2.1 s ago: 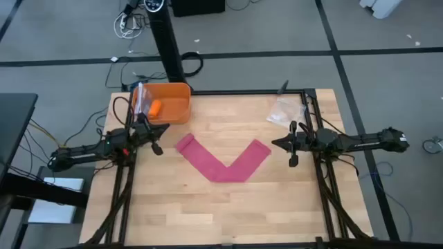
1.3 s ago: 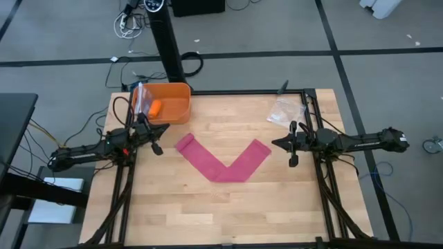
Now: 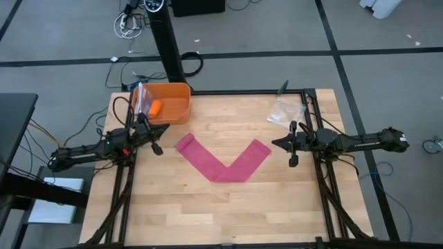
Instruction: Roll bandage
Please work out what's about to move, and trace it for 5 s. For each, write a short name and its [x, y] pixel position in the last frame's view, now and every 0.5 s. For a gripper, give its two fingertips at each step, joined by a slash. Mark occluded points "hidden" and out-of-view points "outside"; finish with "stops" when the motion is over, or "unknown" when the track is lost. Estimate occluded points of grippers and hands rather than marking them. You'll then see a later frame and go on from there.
robot's left gripper: [170, 125]/[170, 125] [170, 125]/[170, 125] [170, 125]/[170, 125] [170, 125]/[170, 125] [170, 125]/[170, 125] [170, 125]/[170, 125] [170, 125]/[170, 125] [163, 118]/[163, 118] [157, 114]/[157, 114] [175, 129]/[175, 129] [206, 134]/[206, 137]

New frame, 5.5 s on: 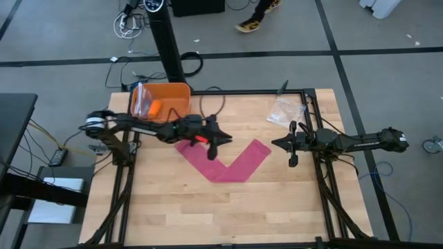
robot's left gripper: [233, 138]/[233, 141] [246, 139]/[246, 142] [251, 134]/[251, 137] [254, 136]/[254, 139] [253, 136]/[254, 141] [254, 135]/[255, 140] [255, 136]/[256, 141] [252, 134]/[253, 138] [253, 136]/[254, 141] [256, 139]/[256, 143] [257, 142]/[257, 142]

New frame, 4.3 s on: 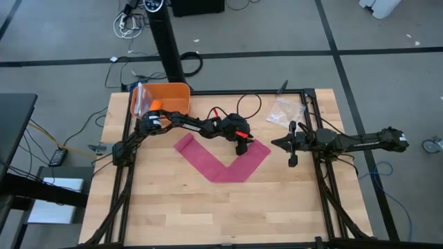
pink bandage: [222, 165] [223, 165] [223, 165] [224, 167] [222, 171] [222, 176] [224, 180] [226, 182] stops
robot's left gripper: [253, 137]/[254, 141] [257, 141]/[257, 143] [263, 145]/[263, 145] [268, 164]/[268, 164] [264, 185]/[264, 185] [258, 203]/[258, 203] [258, 213]/[259, 215] [254, 206]/[257, 213] [227, 194]/[230, 197] [214, 191]/[214, 191] [215, 190]/[215, 190]

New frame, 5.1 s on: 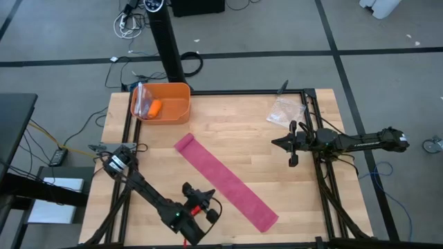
robot's left gripper: [216, 189]/[216, 190] [213, 178]/[213, 178] [187, 154]/[187, 154] [178, 149]/[179, 149] [172, 150]/[174, 151] [173, 148]/[176, 150] [172, 146]/[176, 148] [175, 145]/[179, 146] [181, 140]/[185, 142] [191, 140]/[191, 141] [197, 134]/[197, 134]

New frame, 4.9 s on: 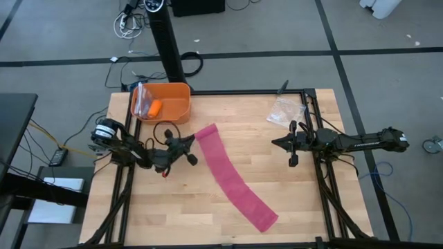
pink bandage: [233, 181] [234, 178] [234, 176] [234, 175] [235, 174] [236, 177] [237, 178] [237, 178] [236, 178] [229, 172] [220, 150]
robot's left gripper: [196, 134]/[196, 135] [199, 131]/[199, 132] [201, 125]/[201, 125] [201, 123]/[201, 123] [199, 124]/[200, 124] [202, 128]/[202, 128] [202, 130]/[202, 130] [202, 131]/[202, 131] [202, 131]/[202, 131] [201, 134]/[201, 134] [202, 141]/[203, 141]
robot's right gripper: [271, 142]/[271, 141] [272, 139]/[272, 139] [276, 135]/[276, 134] [269, 146]/[269, 145] [260, 174]/[259, 173] [261, 204]/[260, 201] [267, 230]/[264, 223] [266, 229]/[263, 222] [260, 222]/[260, 222] [245, 199]/[245, 199] [228, 145]/[228, 145]

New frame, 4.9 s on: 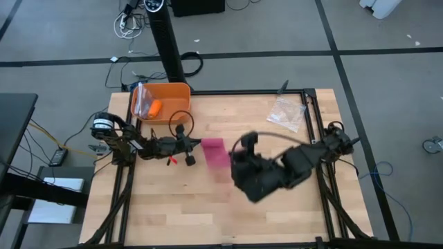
pink bandage: [220, 154] [221, 124] [226, 113] [228, 114] [229, 115] [231, 116] [233, 118] [234, 119] [236, 119] [238, 118] [229, 124]
robot's left gripper: [203, 140]/[203, 141] [203, 145]/[203, 145] [206, 153]/[207, 154] [209, 168]/[209, 169] [214, 195]/[214, 196] [211, 190]/[211, 190] [214, 195]/[214, 195] [217, 182]/[217, 182] [211, 171]/[212, 171] [215, 186]/[215, 186] [205, 203]/[205, 203]
robot's right gripper: [229, 152]/[229, 152] [228, 100]/[228, 100] [232, 67]/[232, 67] [239, 39]/[239, 39] [240, 28]/[240, 28] [237, 27]/[237, 27] [253, 16]/[253, 16] [245, 29]/[245, 29] [245, 62]/[245, 62] [251, 32]/[251, 32] [242, 19]/[242, 19]

